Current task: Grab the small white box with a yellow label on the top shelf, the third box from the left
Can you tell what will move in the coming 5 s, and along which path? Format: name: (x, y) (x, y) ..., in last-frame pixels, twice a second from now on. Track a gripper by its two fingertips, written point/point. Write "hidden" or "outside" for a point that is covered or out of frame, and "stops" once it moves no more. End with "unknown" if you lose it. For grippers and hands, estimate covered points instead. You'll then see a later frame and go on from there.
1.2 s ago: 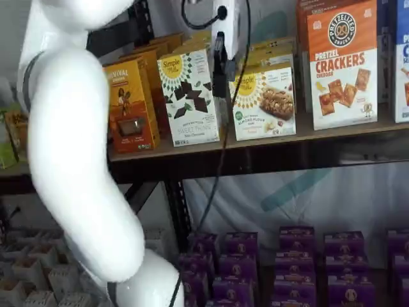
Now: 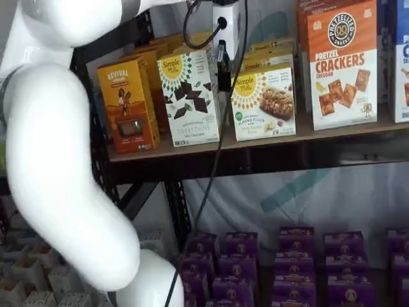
gripper: (225, 89)/(232, 63) (236, 96)/(243, 72) (242, 98)/(248, 77) (242, 98)/(248, 82) (242, 101)/(247, 84) (242, 102)/(247, 87) (242, 103)/(246, 90) (243, 102)/(246, 92) stops

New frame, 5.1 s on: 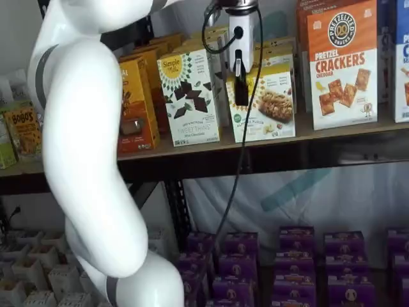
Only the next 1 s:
white and yellow almond flour bar box: (261, 105) (251, 108) (242, 111)
gripper: (243, 102)/(245, 95) (235, 101)/(237, 94) (222, 106)/(225, 99)

